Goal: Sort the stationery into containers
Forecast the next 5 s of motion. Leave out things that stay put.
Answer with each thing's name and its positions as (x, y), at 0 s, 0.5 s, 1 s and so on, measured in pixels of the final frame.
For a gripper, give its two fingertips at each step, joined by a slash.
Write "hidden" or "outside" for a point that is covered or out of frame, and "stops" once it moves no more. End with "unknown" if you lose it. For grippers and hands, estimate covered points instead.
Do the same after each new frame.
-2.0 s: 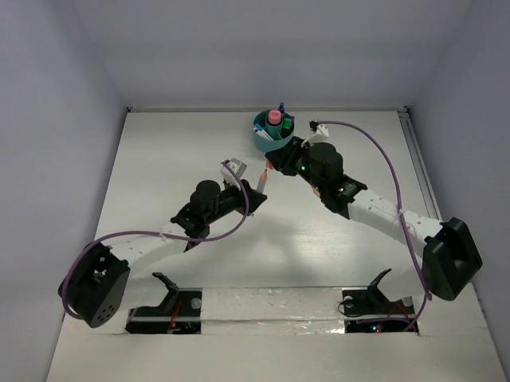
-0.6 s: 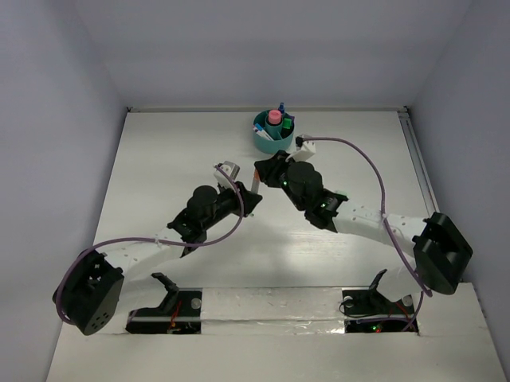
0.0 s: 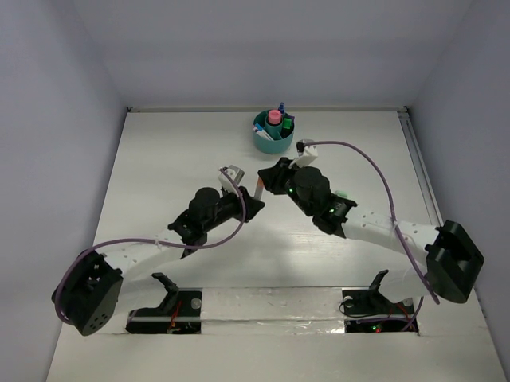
grey highlighter with orange tip: (258, 192) (257, 200) (252, 210) (247, 220) (246, 196) (244, 181) (246, 182) stops
orange highlighter cap: (261, 182) (259, 190) (255, 201) (250, 212) (247, 186) (244, 169) (246, 170) (247, 172) stops
robot's left gripper: (259, 201)/(261, 201) (258, 208)/(259, 209) (253, 219)/(254, 219) (247, 228)/(249, 229) (250, 206)/(252, 207) (248, 191)/(250, 192) (249, 192)/(250, 193) stops
robot's right gripper: (260, 172)/(265, 172) (257, 181)/(262, 181) (253, 193)/(258, 193) (248, 204)/(253, 204) (252, 196)/(270, 197) (282, 150)/(306, 155) (283, 138)/(307, 143) (279, 138)/(303, 143) (281, 136)/(304, 141) (294, 124)/(318, 129) (276, 139)/(298, 139)

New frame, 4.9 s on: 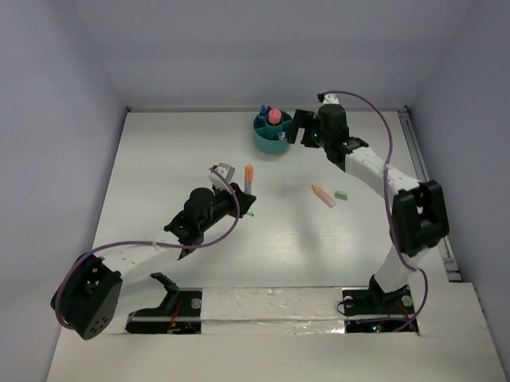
grey highlighter with orange tip: (248, 185) (248, 184) (248, 184) (249, 180) (266, 145) (276, 131) (278, 130) (277, 131) stops
orange highlighter cap: (249, 174) (249, 174) (249, 174) (249, 169) (268, 134) hidden hidden hidden hidden (280, 131) (280, 131)
robot's left gripper: (251, 195)/(253, 196) (251, 194)/(253, 194) (252, 194)/(254, 194) (251, 193)/(257, 196) (241, 188)/(262, 196) (229, 187)/(252, 191) (228, 187)/(252, 191) (227, 188)/(251, 191) (208, 177)/(233, 175) stops
robot's right gripper: (286, 132)/(309, 135) (244, 165)/(262, 159) (240, 170)/(256, 166) (245, 166)/(251, 166) (263, 124)/(269, 124) (280, 109)/(287, 109) (281, 106)/(288, 107) (277, 109)/(290, 110) (253, 177)/(253, 177) (239, 218)/(248, 214) (234, 212)/(249, 208)

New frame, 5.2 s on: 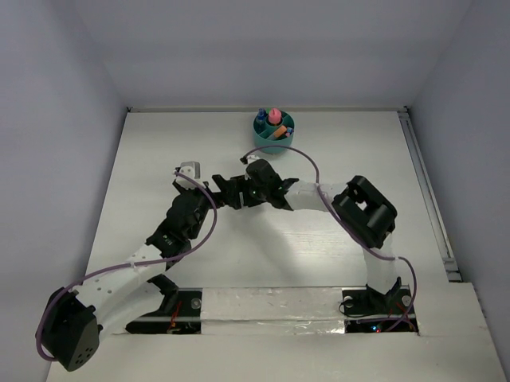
pale green highlighter: hidden (237, 206) (237, 206) (238, 206) (239, 206) (240, 206) (241, 179) (258, 154) (249, 169) (248, 178) (246, 174)
robot's left gripper: (208, 181)/(233, 180) (208, 181)/(233, 180) (208, 182)/(234, 180) (200, 176)/(224, 174) (197, 176)/(221, 174) (197, 176)/(222, 174) (208, 178)/(230, 178) (237, 192)/(257, 197) (244, 187)/(259, 193) (246, 188)/(256, 191) (249, 190)/(253, 191)
robot's right gripper: (231, 201)/(247, 198) (236, 196)/(251, 191) (241, 208)/(256, 201) (239, 201)/(251, 183) (237, 213)/(244, 193) (233, 206)/(234, 201) (243, 184)/(247, 181) (255, 146)/(261, 145) (246, 162)/(252, 161) (244, 173)/(249, 172) (241, 171)/(246, 170)

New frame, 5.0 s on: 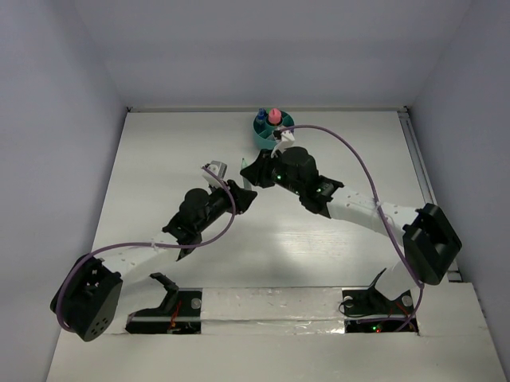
robot's right gripper: (241, 171)/(246, 170) (239, 173)/(244, 172) (239, 174)/(244, 173) (239, 179)/(244, 178) (240, 177)/(245, 176) (266, 171)/(280, 170) (335, 190)/(344, 192) (343, 193)/(358, 190) (342, 201)/(360, 194) (339, 189)/(348, 184) (339, 188)/(347, 185)

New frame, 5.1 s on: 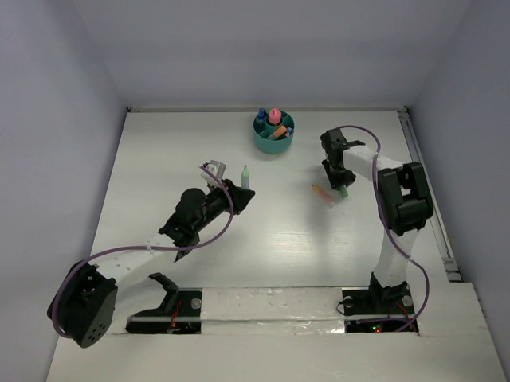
pale green highlighter: (245, 181) (249, 181) (258, 188) (261, 191) (258, 190) (256, 189) (256, 190) (256, 192) (255, 195) stops
green highlighter cap: (343, 192) (344, 185) (292, 169) (262, 160) (262, 163) (260, 170) (258, 175) (257, 179) (257, 182) stops
robot's left gripper: (250, 190)/(252, 191) (254, 191)/(255, 192) (265, 199)/(266, 199) (268, 204)/(268, 205) (265, 202)/(265, 203) (263, 202)/(263, 204) (263, 205)/(263, 206) (262, 207)/(262, 208) (261, 211)/(262, 212) stops
robot's right gripper: (340, 188)/(347, 185) (342, 180)/(347, 180) (294, 139)/(296, 139) (263, 148)/(263, 146) (263, 154)/(263, 152) (261, 160)/(261, 159) (257, 168)/(256, 168) (255, 173)/(254, 173) (256, 176)/(254, 177) (256, 180)/(255, 178) (255, 185)/(254, 182)

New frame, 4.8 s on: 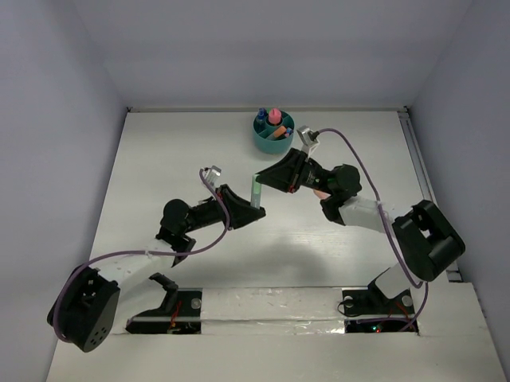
pale green highlighter: (256, 196) (256, 200) (257, 205) (257, 205) (253, 204) (237, 205) (257, 154) (270, 119) (273, 128) (271, 131) (275, 135)
green highlighter cap: (257, 184) (258, 189) (258, 193) (260, 193) (257, 191) (241, 185) (261, 140) (273, 110) (275, 116) (274, 123) (280, 132)
robot's left gripper: (263, 209)/(263, 210) (263, 215)/(264, 216) (263, 219)/(263, 220) (262, 220)/(262, 221) (260, 217)/(260, 218) (246, 184)/(256, 196) (222, 184)/(242, 201) (201, 182)/(227, 193) stops
robot's right gripper: (256, 180)/(255, 178) (255, 187)/(255, 185) (257, 194)/(257, 191) (258, 195)/(258, 192) (260, 191)/(260, 189) (241, 175)/(243, 174) (269, 124)/(272, 125) (278, 95)/(282, 95) (276, 105)/(280, 105) (272, 110)/(281, 109) (282, 118)/(289, 117)

